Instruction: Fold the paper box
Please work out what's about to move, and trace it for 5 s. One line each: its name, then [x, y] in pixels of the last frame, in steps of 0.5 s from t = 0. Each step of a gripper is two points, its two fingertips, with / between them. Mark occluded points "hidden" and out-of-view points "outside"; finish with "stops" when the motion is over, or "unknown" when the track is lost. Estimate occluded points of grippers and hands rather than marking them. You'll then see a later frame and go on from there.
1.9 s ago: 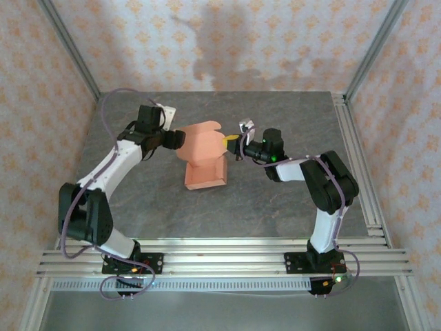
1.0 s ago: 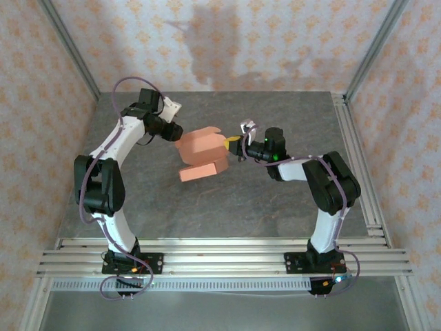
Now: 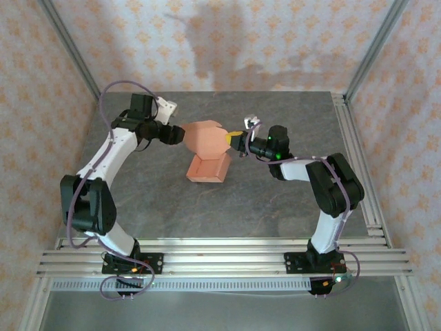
pink paper box: [207, 150] [207, 152] [207, 152] [203, 154] [199, 155] [208, 154] [214, 150] [218, 153] [219, 155] [219, 156] [223, 157]
robot's left gripper: [170, 128]/[183, 134] [173, 133]/[183, 137] [180, 135]/[181, 135] [182, 132]/[182, 132] [180, 134]/[180, 134] [181, 143]/[181, 143] [184, 150]/[184, 150] [190, 146]/[190, 146] [191, 149]/[192, 149] [183, 149]/[202, 146] [151, 145]/[176, 135]
robot's right gripper: [226, 136]/[226, 136] [226, 137]/[226, 137] [226, 138]/[226, 138] [230, 137]/[240, 129] [248, 140]/[264, 136] [242, 158]/[258, 157] [229, 166]/[243, 164] [235, 156]/[249, 154] [239, 164]/[242, 163] [241, 163]/[241, 163] [244, 168]/[245, 168]

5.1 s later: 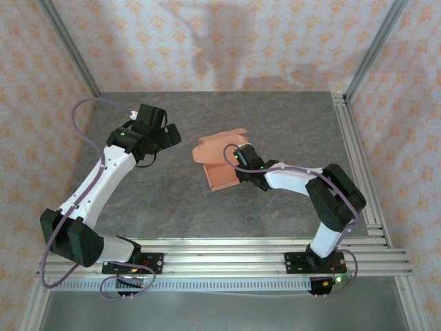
pink paper box: [224, 158] [224, 158] [224, 158] [223, 147] [222, 137] [225, 132] [227, 134] [227, 139] [227, 140] [233, 150] [235, 153]
robot's left gripper: [147, 145]/[173, 135] [147, 149]/[173, 141] [147, 152]/[173, 143] [138, 167]/[158, 153] [189, 157]/[204, 149] [209, 151]/[222, 147] [214, 149]/[228, 144] [215, 148]/[229, 143] [212, 147]/[227, 142] [180, 156]/[196, 145] [168, 147]/[187, 137]
robot's right gripper: [244, 168]/[246, 168] [241, 161]/[249, 160] [242, 167]/[245, 166] [244, 162]/[244, 162] [237, 139]/[238, 139] [234, 135]/[234, 135] [240, 131]/[240, 131] [237, 136]/[237, 136] [239, 135]/[239, 135] [251, 149]/[251, 149] [256, 165]/[256, 165]

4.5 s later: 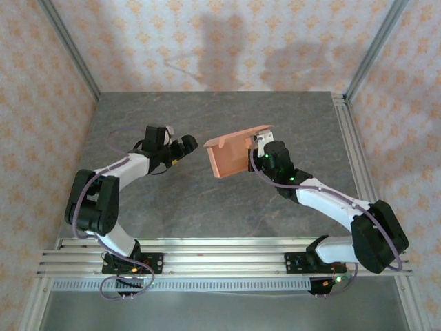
pink paper box: [233, 150] [235, 153] [237, 156] [238, 158] [238, 158] [239, 158] [240, 157] [239, 151] [234, 143] [232, 142] [229, 140]
robot's left gripper: [180, 156]/[196, 145] [168, 147]/[187, 137] [160, 150]/[180, 140] [162, 141]/[184, 136] [168, 134]/[190, 130] [170, 139]/[192, 135] [170, 141]/[192, 137] [167, 144]/[188, 139] [199, 154]/[208, 150] [223, 148]/[229, 145] [225, 147]/[230, 142]
robot's right gripper: [251, 149]/[251, 149] [256, 165]/[256, 165] [254, 169]/[258, 169] [255, 151]/[268, 151] [254, 160]/[265, 161] [255, 169]/[260, 169] [255, 172]/[259, 172] [257, 168]/[258, 168] [246, 151]/[247, 151] [238, 149]/[238, 149] [237, 144]/[238, 144]

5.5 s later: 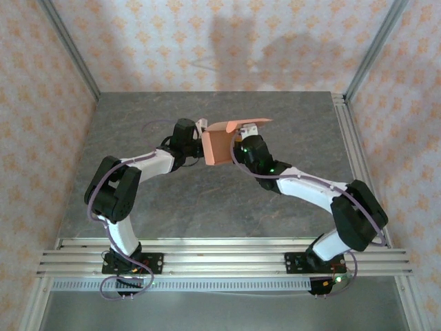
pink paper box: [225, 140] [225, 148] [235, 159] [236, 159] [238, 158] stops
robot's left gripper: [221, 146]/[228, 141] [208, 150]/[217, 143] [181, 149]/[193, 141] [177, 150]/[191, 143] [176, 151]/[190, 144] [173, 143]/[193, 138] [192, 127]/[209, 138] [215, 128]/[224, 139] [214, 135]/[218, 140] [215, 137]/[218, 142] [214, 134]/[219, 142]
robot's right gripper: [238, 142]/[239, 142] [243, 148]/[243, 148] [256, 166]/[256, 166] [257, 171]/[257, 171] [255, 171]/[260, 171] [250, 162]/[268, 161] [258, 150]/[277, 149] stops

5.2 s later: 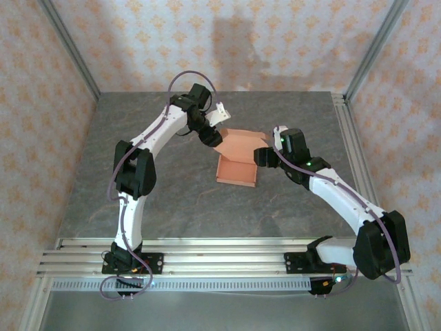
robot's left gripper: [213, 133]/[219, 142] [213, 129]/[219, 139] [215, 134]/[218, 139] [217, 137]/[217, 137] [216, 141]/[216, 141] stops
robot's right gripper: [258, 153]/[275, 151] [257, 154]/[275, 151] [257, 154]/[274, 152] [257, 154]/[274, 152] [264, 151]/[281, 149] [261, 146]/[273, 140] [260, 144]/[264, 141] [261, 150]/[264, 147] stops

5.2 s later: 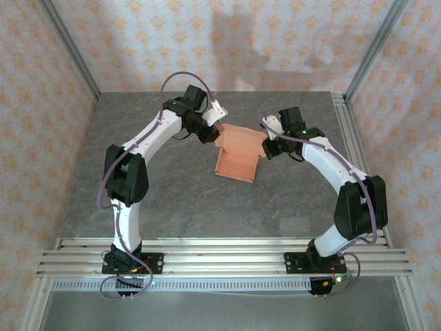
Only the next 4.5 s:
pink paper box: [240, 152] [242, 148] [245, 143] [246, 141] [246, 144] [245, 146] [243, 148] [243, 148] stops
robot's left gripper: [217, 137]/[217, 137] [223, 134]/[223, 134] [226, 131]/[226, 131] [228, 129]/[228, 129] [229, 135]/[229, 135] [229, 136]/[229, 136] [226, 144]/[226, 144] [226, 144]/[226, 144] [218, 144]/[229, 144] [209, 137]/[224, 138]
robot's right gripper: [265, 147]/[265, 147] [267, 142]/[267, 142] [265, 139]/[265, 139] [265, 137]/[266, 137] [266, 142]/[266, 142] [265, 144]/[265, 144] [264, 146]/[264, 146] [264, 145]/[264, 145] stops

